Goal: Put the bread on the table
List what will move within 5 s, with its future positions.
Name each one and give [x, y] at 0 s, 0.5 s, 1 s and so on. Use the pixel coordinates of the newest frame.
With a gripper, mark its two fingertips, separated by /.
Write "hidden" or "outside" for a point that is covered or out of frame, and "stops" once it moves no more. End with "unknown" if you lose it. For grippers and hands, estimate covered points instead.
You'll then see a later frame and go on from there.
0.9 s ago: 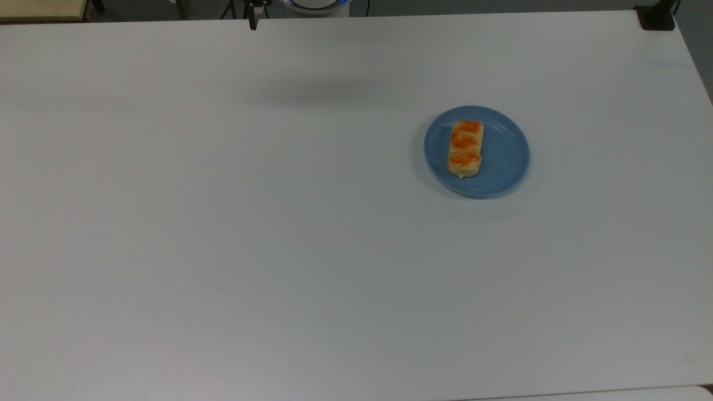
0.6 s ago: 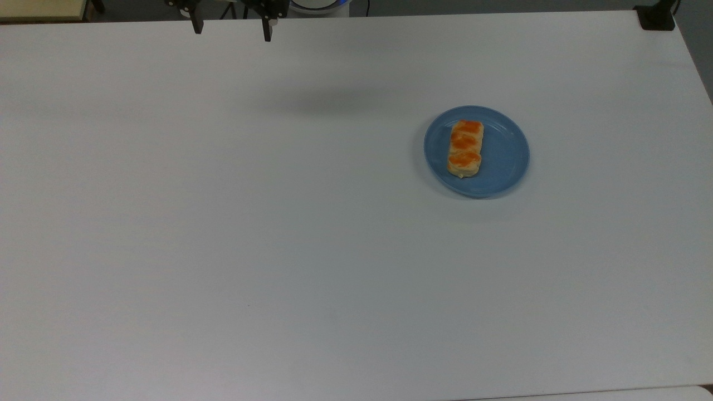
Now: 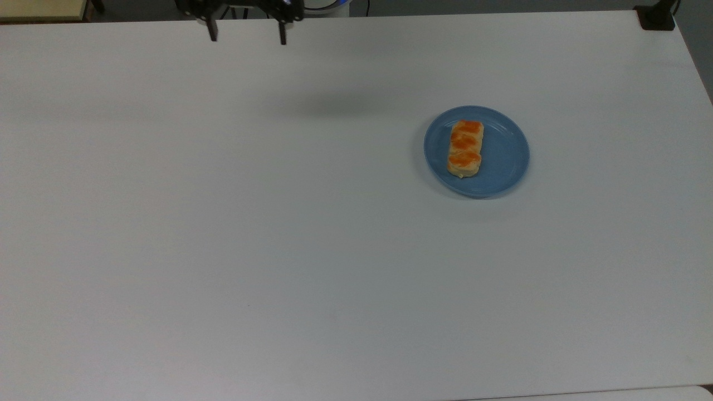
golden bread roll: [466, 148] [466, 148] [466, 148] [466, 148] [466, 148] [467, 149] [460, 158] [420, 185] [370, 216] [353, 224] [351, 224]
gripper: [218, 39]/[281, 43] [296, 70]/[353, 65] [400, 74]/[453, 66] [448, 115]/[496, 114] [454, 133]/[501, 135] [448, 144]/[491, 147] [462, 156]/[478, 157] [389, 189]/[407, 190] [347, 221]/[364, 220] [329, 227]/[371, 223] [286, 162]/[342, 166]

